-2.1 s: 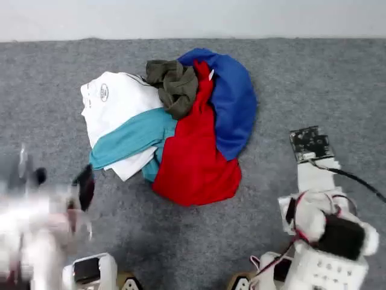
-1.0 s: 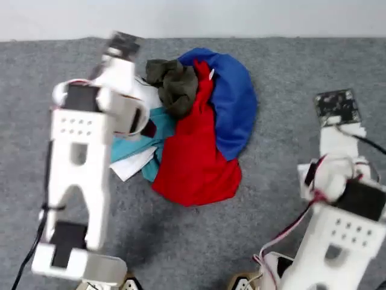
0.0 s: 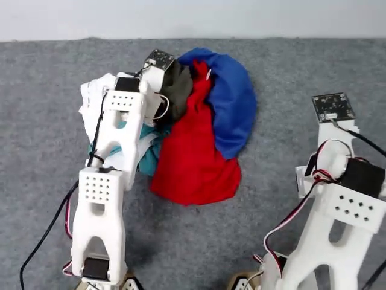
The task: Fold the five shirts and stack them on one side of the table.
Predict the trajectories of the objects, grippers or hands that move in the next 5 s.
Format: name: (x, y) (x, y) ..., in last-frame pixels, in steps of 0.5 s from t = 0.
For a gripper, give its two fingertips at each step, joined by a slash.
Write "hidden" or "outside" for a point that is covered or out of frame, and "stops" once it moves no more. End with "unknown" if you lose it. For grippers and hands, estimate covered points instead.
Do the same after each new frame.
white shirt: (121, 121) (88, 154) (55, 187) (23, 221) (22, 218) (25, 216) stops
teal shirt: (136, 143) (103, 148) (70, 153) (36, 158) (41, 168) (48, 184) stops
dark olive shirt: (171, 89) (163, 96) (155, 102) (147, 109) (147, 109) (147, 109) (147, 109) (147, 109) hidden hidden hidden
blue shirt: (227, 98) (224, 99) (221, 100) (218, 101) (218, 101) (218, 101) (218, 101) (218, 101) (203, 96) (185, 89) (80, 91)
red shirt: (195, 154) (192, 154) (189, 155) (186, 155) (186, 155) (186, 155) (186, 155) (186, 155) (179, 152) (171, 148) (91, 139)
left gripper: (151, 115)/(157, 118) outside outside outside outside outside (111, 104)/(145, 110) (155, 93)/(191, 97) (154, 88)/(177, 91) (142, 84)/(149, 85) outside
right gripper: (318, 170)/(326, 170) (318, 171)/(325, 170) (318, 171)/(325, 170) (317, 171)/(324, 170) (317, 171)/(324, 170) (317, 171)/(324, 171) (316, 174)/(323, 173) (312, 179)/(319, 178) stops

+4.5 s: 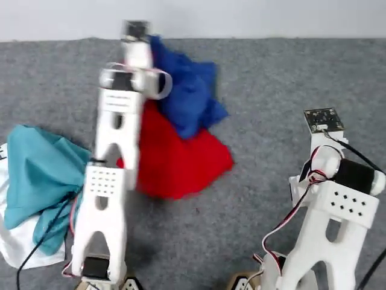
dark olive shirt: hidden hidden (11, 141) (18, 141) (26, 140) stops
blue shirt: (185, 89) (80, 91) (29, 98) (47, 103) (48, 97) stops
red shirt: (171, 148) (91, 139) (44, 131) (50, 132) (57, 138) (57, 138) (57, 138) (59, 138) (92, 138) (180, 139) (213, 151)
left gripper: (142, 84)/(149, 85) outside outside outside (4, 106)/(35, 88) (1, 119)/(24, 105) (4, 125)/(21, 114) (25, 124)/(31, 122) (78, 118)/(84, 117) (176, 127)/(182, 129) (215, 136)/(221, 140)
right gripper: (311, 180)/(318, 179) (311, 180)/(318, 179) (311, 180)/(318, 179) (311, 180)/(318, 179) (310, 181)/(318, 180) (309, 183)/(316, 182) (309, 183)/(316, 182) (309, 183)/(316, 182) (310, 184)/(317, 183) (316, 187)/(323, 187) (324, 190)/(331, 191)

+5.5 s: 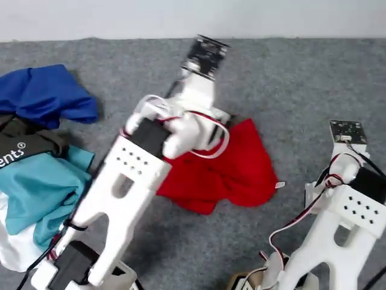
red shirt: (215, 166) (215, 166) (215, 166) (215, 166) (215, 166) (215, 166) (215, 166) (216, 166) (217, 166) (220, 165) (234, 162)
left gripper: (198, 118)/(235, 123) (69, 128)/(97, 123) (40, 133)/(68, 124) (42, 137)/(72, 129) (42, 137)/(72, 129) (42, 137)/(72, 129) (42, 137)/(72, 129) (43, 138)/(72, 130) (44, 139)/(73, 132) stops
right gripper: (324, 190)/(331, 191) (246, 184)/(257, 179) (169, 176)/(185, 156) (155, 182)/(169, 159) (153, 179)/(167, 156) (161, 168)/(172, 152) (169, 158)/(177, 148) (172, 154)/(178, 147) (171, 154)/(176, 148) (188, 152)/(193, 147) (279, 141)/(285, 141)

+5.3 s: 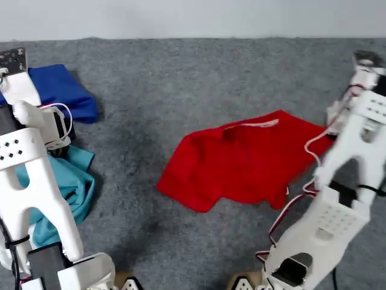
red shirt: (242, 159) (257, 167) (267, 173) (268, 177) (268, 178) (268, 178) (268, 167) (252, 155) (225, 143) (207, 135) (225, 141)
left gripper: (45, 141)/(74, 134) (45, 141)/(74, 134) (45, 141)/(74, 134) (45, 141)/(74, 134) (45, 141)/(74, 134) (45, 141)/(74, 134) (46, 143)/(75, 137) (46, 144)/(75, 138) (46, 144)/(75, 138) (57, 144)/(86, 140) (112, 148)/(143, 153)
right gripper: (334, 134)/(340, 137) (353, 156)/(360, 159) (364, 178)/(372, 184) (289, 159)/(310, 159) (231, 148)/(254, 138) (223, 147)/(234, 142) (219, 124)/(226, 120) (228, 104)/(234, 101) (245, 90)/(252, 89) (267, 83)/(274, 82) (295, 100)/(302, 101)

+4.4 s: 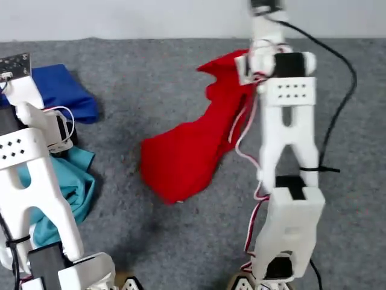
red shirt: (203, 134) (224, 140) (226, 144) stops
left gripper: (46, 144)/(75, 138) (98, 145)/(129, 149) (167, 158)/(200, 172) (170, 157)/(197, 172) (174, 157)/(196, 171) (180, 158)/(199, 169) (180, 160)/(200, 174) (179, 161)/(201, 176) (177, 160)/(198, 174) (174, 158)/(192, 170) (179, 162)/(191, 171)
right gripper: (259, 79)/(267, 79) (296, 97)/(303, 97) (289, 115)/(297, 116) (289, 116)/(296, 117) (289, 117)/(296, 117) (289, 117)/(296, 117) (289, 117)/(296, 117) (289, 117)/(296, 117) (289, 117)/(296, 117) (289, 117)/(296, 117) (286, 122)/(297, 122)

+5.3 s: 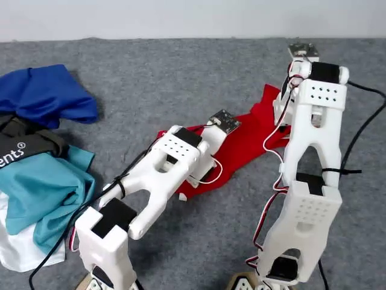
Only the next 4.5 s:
left gripper: (185, 167)/(197, 178) (170, 158)/(192, 174) (171, 163)/(194, 179) (174, 158)/(188, 168) (176, 153)/(182, 158) (168, 150)/(174, 155) (161, 147)/(167, 152) (159, 146)/(165, 151) (147, 141)/(153, 145) (124, 133)/(130, 136)
right gripper: (281, 129)/(298, 129) (281, 129)/(298, 129) (281, 129)/(298, 129) (281, 129)/(298, 129) (280, 130)/(297, 130) (276, 137)/(293, 136) (274, 141)/(289, 141) (284, 136)/(291, 136) (306, 115)/(313, 115) (320, 123)/(327, 123)

